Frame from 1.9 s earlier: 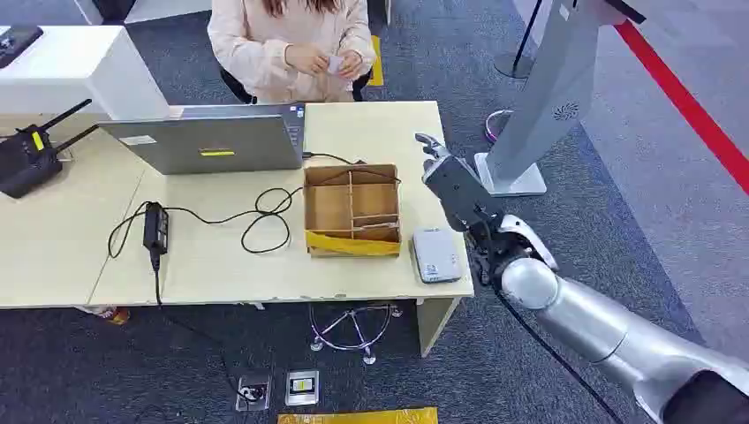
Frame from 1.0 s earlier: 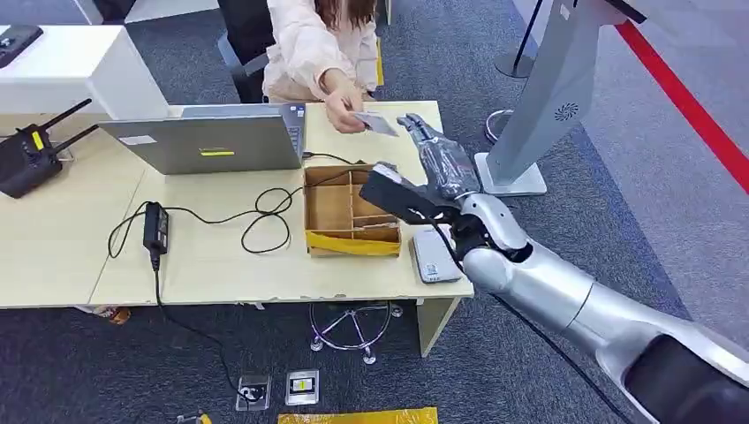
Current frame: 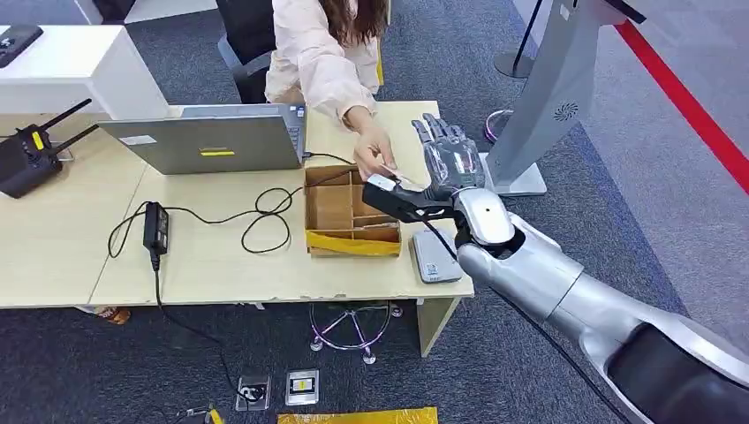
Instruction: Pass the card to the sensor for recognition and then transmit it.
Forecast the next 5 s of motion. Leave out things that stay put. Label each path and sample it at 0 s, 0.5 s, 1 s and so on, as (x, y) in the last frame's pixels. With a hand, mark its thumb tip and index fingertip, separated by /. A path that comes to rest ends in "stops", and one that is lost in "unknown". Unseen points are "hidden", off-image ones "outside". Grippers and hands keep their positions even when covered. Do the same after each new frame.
white ID card: (404, 178) (414, 183) (422, 178) (420, 172) (423, 168) (425, 164) (424, 176) (419, 198) (424, 211) (432, 233) (425, 244)
five-fingered robot hand: (403, 192)/(413, 122) (414, 190)/(425, 115) (421, 184)/(430, 109) (430, 173)/(433, 118) (438, 164)/(436, 147) (438, 163)/(434, 155) (434, 177)/(430, 169) (429, 198)/(425, 191) (432, 210)/(429, 203) (447, 231)/(442, 224) (435, 245)/(429, 238)
human hand on the left: (392, 165)/(385, 176) (404, 173)/(393, 179) (414, 169)/(403, 177) (418, 166)/(407, 174) (425, 159)/(413, 171) (394, 89)/(393, 104) (331, 48)/(334, 55) (344, 72)/(346, 78) (358, 69)/(362, 76) (348, 96)/(353, 105) (350, 97)/(356, 105)
human hand on the right: outside outside outside outside outside (358, 95)/(352, 101) (352, 97)/(347, 103) (355, 95)/(350, 102) (374, 95)/(373, 102) (370, 88)/(379, 98) (355, 71)/(355, 80)

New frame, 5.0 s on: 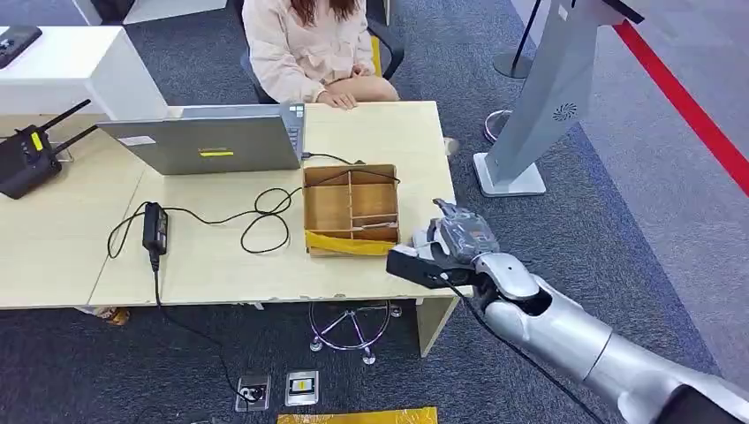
white ID card: (425, 244) (414, 252) (423, 243) (430, 239) (434, 238) (437, 239) (437, 200) (421, 167) (408, 164) stops
five-fingered robot hand: (435, 245)/(429, 238) (424, 252)/(418, 245) (435, 248)/(431, 241) (443, 246)/(440, 239) (447, 246)/(443, 239) (450, 246)/(447, 239) (450, 203)/(446, 195) (433, 167)/(429, 159) (419, 164)/(414, 156) (423, 169)/(419, 159) (411, 177)/(412, 149)
human hand on the left: (350, 97)/(356, 105) (349, 97)/(355, 105) (348, 97)/(354, 105) (348, 97)/(354, 106) (349, 99)/(354, 107) (348, 99)/(354, 107) (349, 82)/(353, 91) (367, 91)/(373, 110) (391, 139)/(397, 162) (401, 163)/(405, 175) (398, 157)/(405, 167)
human hand on the right: (355, 71)/(355, 80) (339, 83)/(335, 94) (335, 87)/(329, 96) (334, 89)/(327, 97) (335, 90)/(328, 98) (335, 91)/(328, 99) (340, 77)/(332, 86) outside outside outside outside

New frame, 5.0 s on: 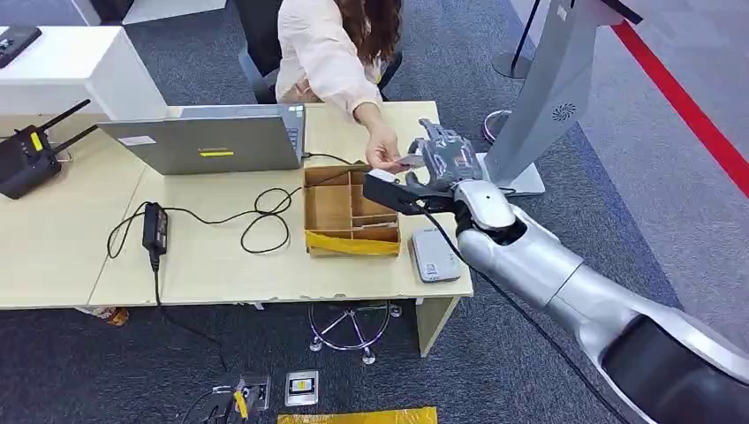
white ID card: (408, 160) (359, 111) (330, 82) hidden hidden hidden hidden hidden hidden hidden hidden
five-fingered robot hand: (411, 177)/(412, 149) (409, 186)/(420, 139) (403, 203)/(419, 145) (393, 234)/(404, 175) (380, 265)/(387, 199) (364, 271)/(371, 202) (354, 262)/(361, 196) (351, 255)/(358, 192) (357, 252)/(362, 190) (363, 248)/(366, 189) (370, 246)/(370, 190)
human hand on the left: (398, 157)/(405, 167) (350, 107)/(352, 116) (321, 82)/(321, 90) (319, 93)/(323, 100) stops

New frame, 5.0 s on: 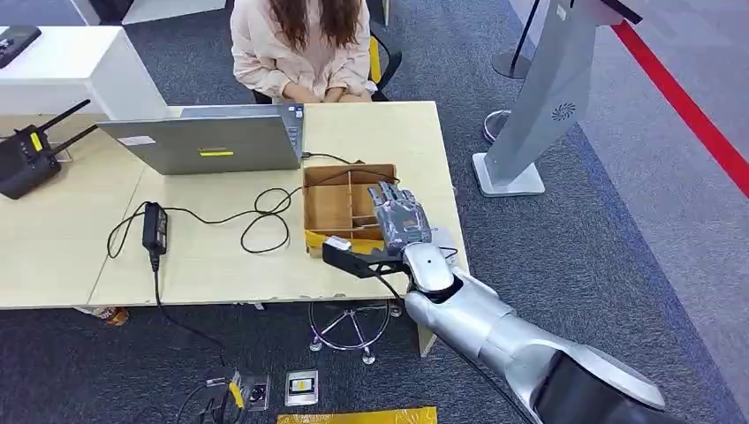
olive-brown card: (374, 227) (374, 227) (374, 229) (375, 232) (379, 230) (379, 181) (383, 153) (396, 135) (403, 137) (400, 140) (393, 145)
five-fingered robot hand: (370, 246)/(370, 190) (375, 244)/(372, 195) (381, 239)/(378, 216) (383, 237)/(379, 226) (385, 234)/(381, 224) (384, 184)/(381, 173) (389, 156)/(385, 145) (403, 139)/(399, 128) (412, 141)/(409, 130) (407, 145)/(405, 130) (397, 151)/(400, 126)
human hand on the left: (318, 97)/(323, 104) (318, 97)/(323, 104) (318, 97)/(323, 104) (318, 97)/(323, 104) (318, 97)/(323, 104) (316, 94)/(320, 103) (331, 72)/(339, 91) (371, 116)/(379, 139) (391, 139)/(400, 150) (388, 141)/(395, 152) (389, 145)/(390, 158)

